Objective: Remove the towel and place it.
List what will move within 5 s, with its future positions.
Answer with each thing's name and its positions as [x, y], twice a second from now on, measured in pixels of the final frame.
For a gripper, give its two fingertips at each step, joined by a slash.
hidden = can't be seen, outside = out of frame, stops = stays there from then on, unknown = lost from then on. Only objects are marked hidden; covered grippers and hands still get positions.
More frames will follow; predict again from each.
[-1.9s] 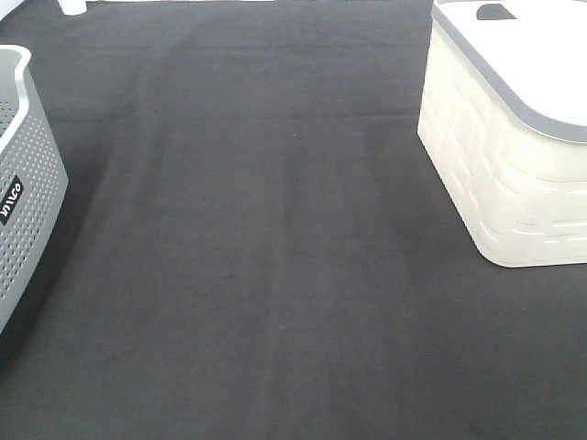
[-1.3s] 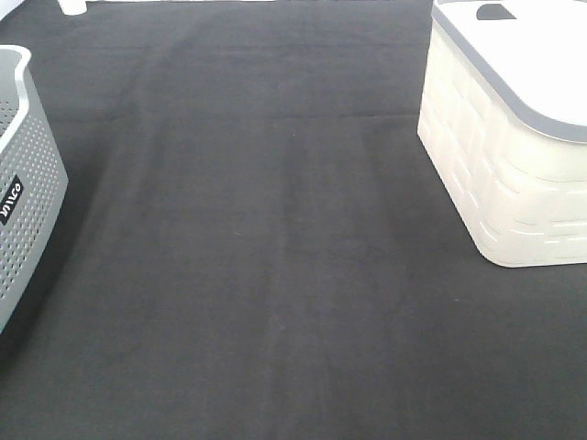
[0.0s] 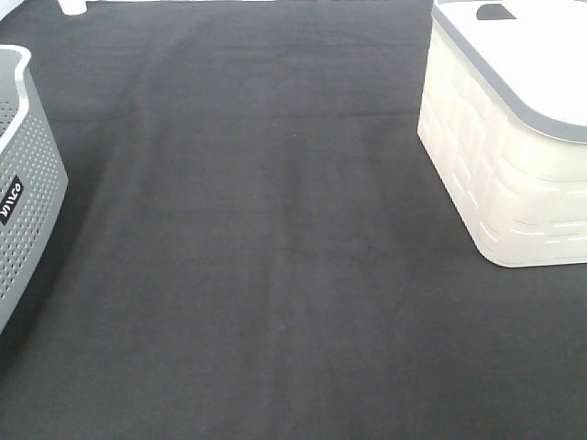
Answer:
purple-grey towel: hidden hidden hidden hidden [7, 41] [82, 43] [163, 52] [167, 74] [219, 88] [220, 90] [225, 92]
right gripper: outside outside outside outside outside outside outside outside outside [524, 107]/[577, 68] [468, 100]/[531, 58]

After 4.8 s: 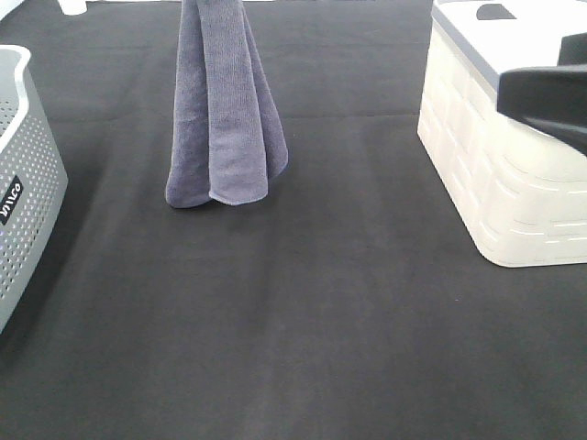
purple-grey towel: [223, 92] [227, 93] [227, 93] [226, 93] [226, 93] [226, 93] [227, 93] [227, 93] [209, 78] [203, 72] [209, 71]
right gripper: [499, 93]/[561, 49] [421, 109]/[486, 72] [269, 153]/[315, 117] [174, 188]/[210, 157] [156, 190]/[192, 165] [165, 193]/[200, 173] [187, 198]/[221, 182] [180, 194]/[208, 182] [151, 169]/[160, 163] [210, 142]/[215, 136] outside

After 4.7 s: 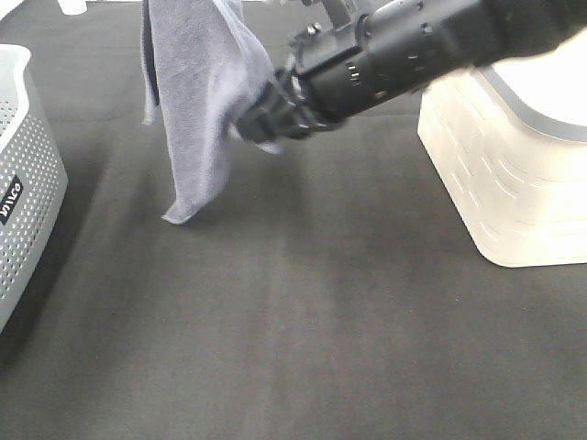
purple-grey towel: [200, 69] [218, 72] [236, 76] [246, 70] [253, 40] [281, 50] [298, 118] [291, 170] [285, 192] [279, 213] [280, 233]
left gripper: outside outside outside outside outside outside [179, 94]/[178, 87] [157, 186]/[155, 178] [149, 226]/[147, 219] [142, 266]/[138, 259] [134, 286]/[122, 265]
right gripper: [237, 130]/[240, 123] outside outside outside outside outside [417, 94]/[421, 86] [412, 167]/[416, 159] [405, 210]/[409, 203] [398, 253]/[401, 247] [422, 297]/[421, 270]

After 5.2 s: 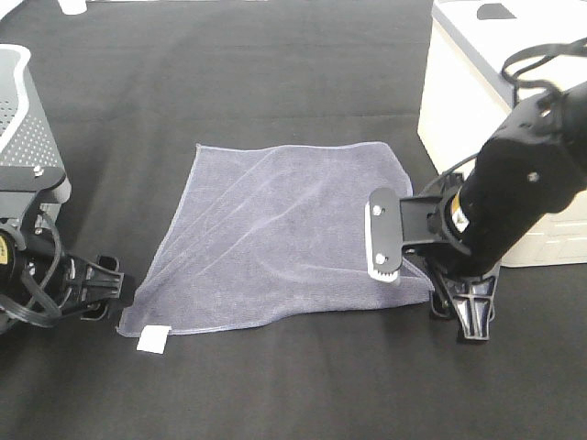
left gripper: [132, 293]/[119, 266] [153, 214]/[142, 184] [178, 62]/[165, 29] outside outside outside outside outside outside outside outside
right gripper: [437, 313]/[431, 275] [440, 243]/[434, 203] [404, 119]/[374, 110] outside outside outside outside outside outside outside outside

